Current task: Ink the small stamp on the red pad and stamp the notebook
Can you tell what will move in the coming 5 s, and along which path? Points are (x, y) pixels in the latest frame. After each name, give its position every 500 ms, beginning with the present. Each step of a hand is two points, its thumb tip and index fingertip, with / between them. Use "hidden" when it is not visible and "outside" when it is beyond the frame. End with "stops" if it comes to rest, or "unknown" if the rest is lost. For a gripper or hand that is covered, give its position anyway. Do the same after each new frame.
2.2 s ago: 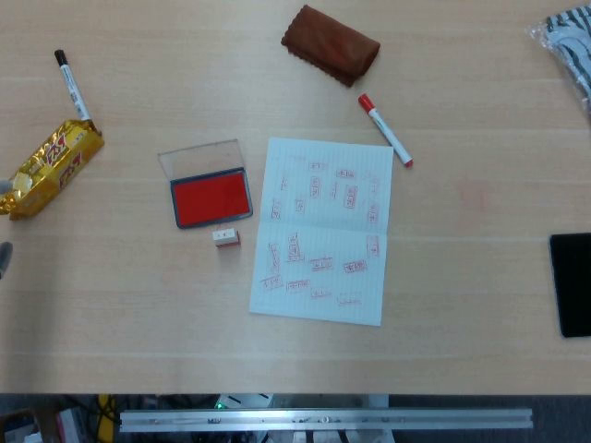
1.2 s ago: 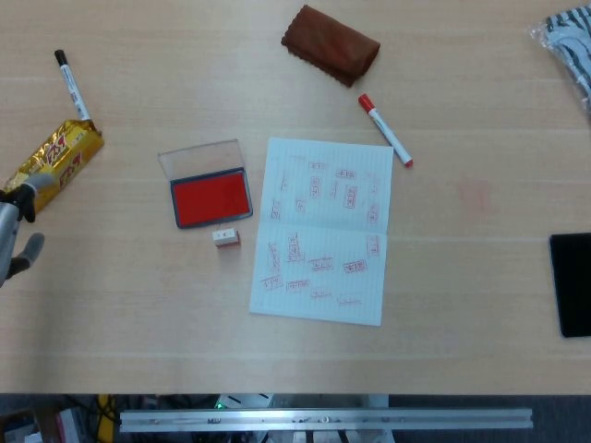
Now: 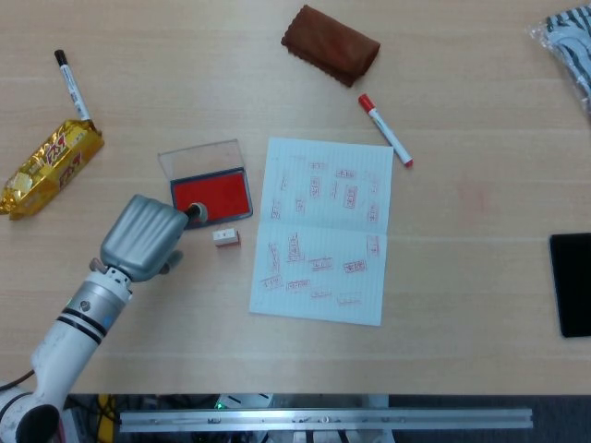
small white and red stamp: (226, 237) (226, 237) (226, 237) (227, 239) (226, 243) (225, 245) (226, 245) (228, 247) (229, 250) (225, 230) (218, 197)
silver five-fingered robot hand: (178, 254)/(203, 218) (202, 251)/(227, 217) (206, 250)/(228, 217) (211, 252)/(231, 224) (216, 256)/(235, 234) (217, 255)/(234, 237) (220, 251)/(234, 236) (222, 251)/(235, 238) (221, 252)/(235, 239) (217, 231)/(231, 218) (210, 198)/(226, 184)

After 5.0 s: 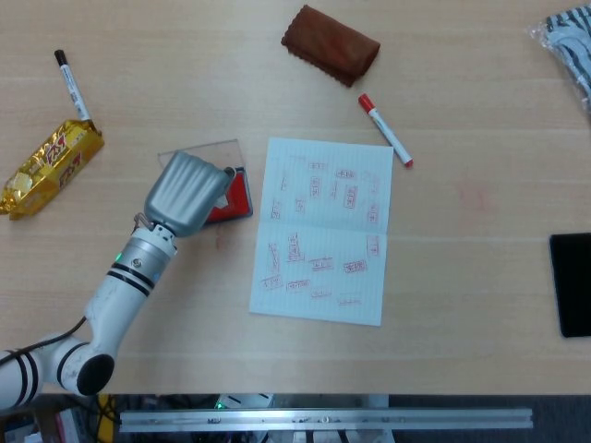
small white and red stamp: (219, 197) (208, 193) hidden hidden hidden hidden hidden hidden hidden hidden hidden
silver five-fingered robot hand: (211, 198)/(226, 185) (203, 197)/(218, 183) (212, 198)/(227, 184) (219, 196)/(233, 182) (220, 197)/(235, 184) (231, 204)/(246, 190) (260, 223)/(277, 210) (298, 249)/(316, 237) (314, 252)/(331, 239) (319, 255)/(335, 242) (321, 255)/(337, 243)

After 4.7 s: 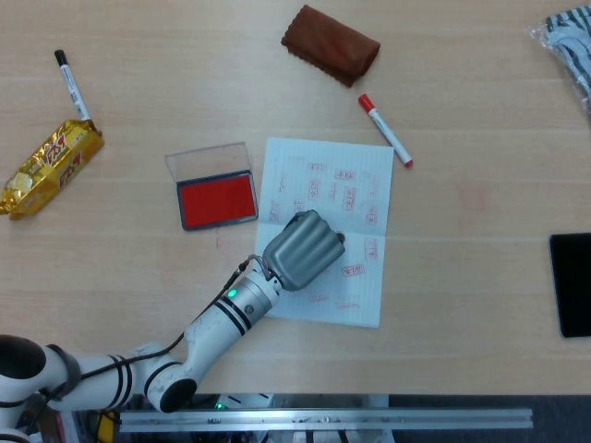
silver five-fingered robot hand: (319, 258)/(335, 246) (322, 252)/(338, 240) (321, 252)/(337, 240) (303, 245)/(320, 233) (282, 239)/(300, 227) (269, 238)/(285, 227) (269, 243)/(285, 232) (270, 241)/(286, 230) (266, 240)/(284, 228) (215, 213)/(232, 199) (179, 237)/(196, 222)

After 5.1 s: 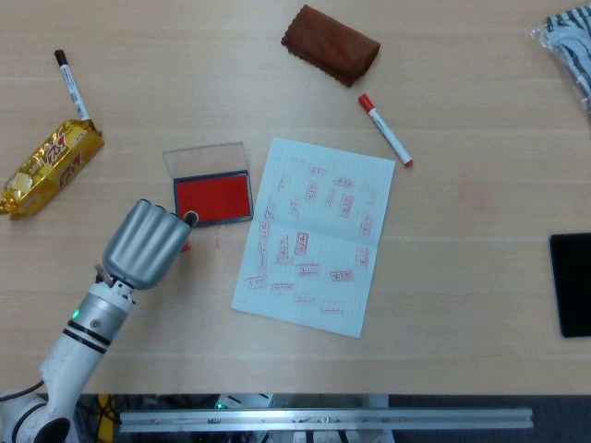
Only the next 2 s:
small white and red stamp: (178, 238) (173, 239) (168, 235) stops
silver five-fingered robot hand: (172, 242)/(189, 227) (166, 243)/(184, 227) (162, 246)/(184, 223) (133, 234)/(155, 183) (64, 211)/(75, 153)

